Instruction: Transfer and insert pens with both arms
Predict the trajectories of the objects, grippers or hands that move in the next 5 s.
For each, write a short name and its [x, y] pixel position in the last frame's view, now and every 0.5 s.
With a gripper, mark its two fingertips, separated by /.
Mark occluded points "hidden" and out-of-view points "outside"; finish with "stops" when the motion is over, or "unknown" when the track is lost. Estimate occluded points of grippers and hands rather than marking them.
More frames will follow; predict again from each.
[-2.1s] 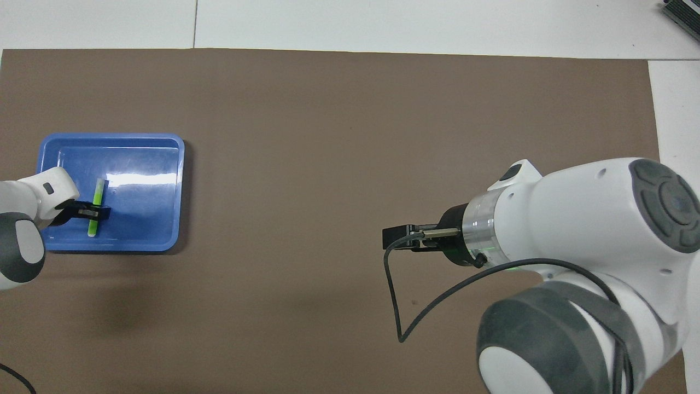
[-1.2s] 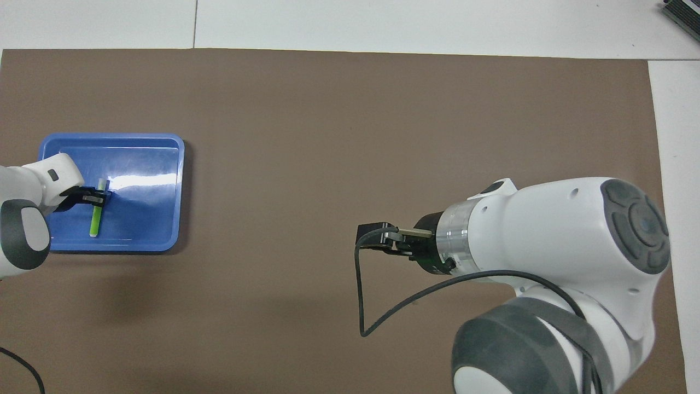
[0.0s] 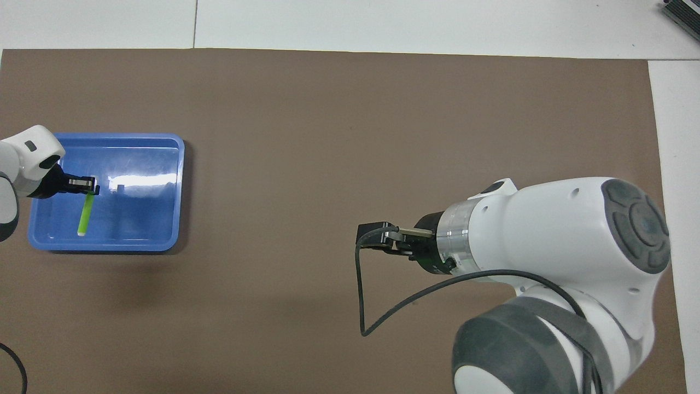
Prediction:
green pen: [87, 207] [91, 201] [115, 198] [136, 203] [173, 226] [212, 242] [246, 251] stops
robot's left gripper: [93, 189]/[86, 189] [95, 181]/[88, 183] [111, 177]/[106, 183] [130, 187]/[127, 196] [167, 217]/[165, 226] [203, 233]/[203, 243] [235, 242]/[236, 252] [244, 245]/[244, 255] [237, 239]/[238, 249] [234, 237]/[236, 247] [237, 236]/[239, 255]
robot's right gripper: [410, 253]/[362, 242] [411, 253]/[363, 241] [408, 253]/[361, 240] [397, 250]/[353, 227] [365, 249]/[324, 220] [327, 245]/[286, 212] [285, 251]/[245, 220] [275, 251]/[238, 223] [266, 245]/[249, 232] [262, 242]/[255, 236] [260, 242]/[253, 236]

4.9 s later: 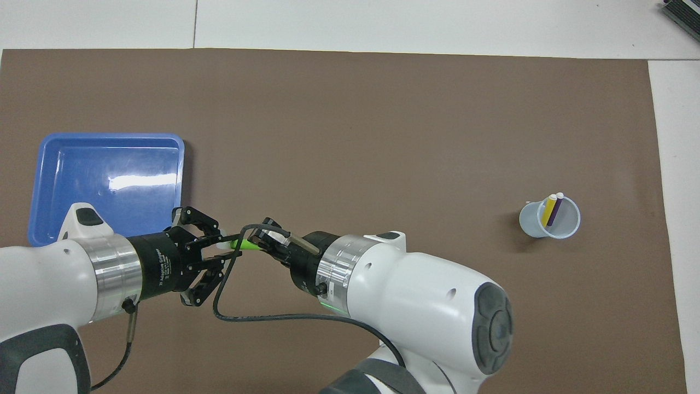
green pen: [246, 245] [289, 247] [377, 240] [481, 239] [554, 220] [570, 212] [566, 212] [560, 212] [554, 211] stops
robot's left gripper: [236, 237]/[237, 251] [234, 222]/[238, 278] [234, 228]/[230, 283] [193, 245]/[168, 291] [114, 254]/[74, 282] [72, 238]/[21, 260] [79, 220]/[22, 237] [77, 195]/[21, 209] [65, 196]/[2, 203] [71, 198]/[8, 200] [83, 195]/[20, 197]
robot's right gripper: [261, 242]/[254, 236] [294, 240]/[285, 237] [376, 231]/[368, 231] [482, 229]/[474, 233] [558, 199]/[552, 207] [580, 190]/[575, 197] [577, 199]/[571, 205] [574, 201]/[568, 207] [590, 191]/[565, 216] [621, 183]/[579, 222] [628, 194]/[578, 229]

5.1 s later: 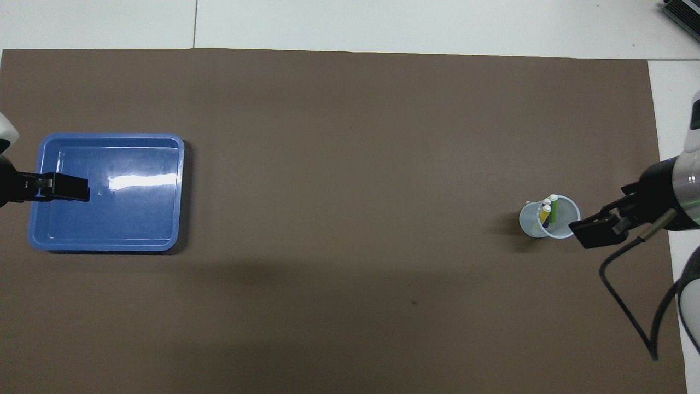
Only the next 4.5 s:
robot's right gripper: [629, 193]/[579, 228] [606, 176]/[557, 206] [601, 176]/[550, 205] [605, 174]/[554, 201] [619, 174]/[565, 197] [618, 176]/[562, 196] [618, 178]/[561, 194] [618, 179]/[560, 192] [643, 177]/[583, 184] [675, 176]/[614, 179]

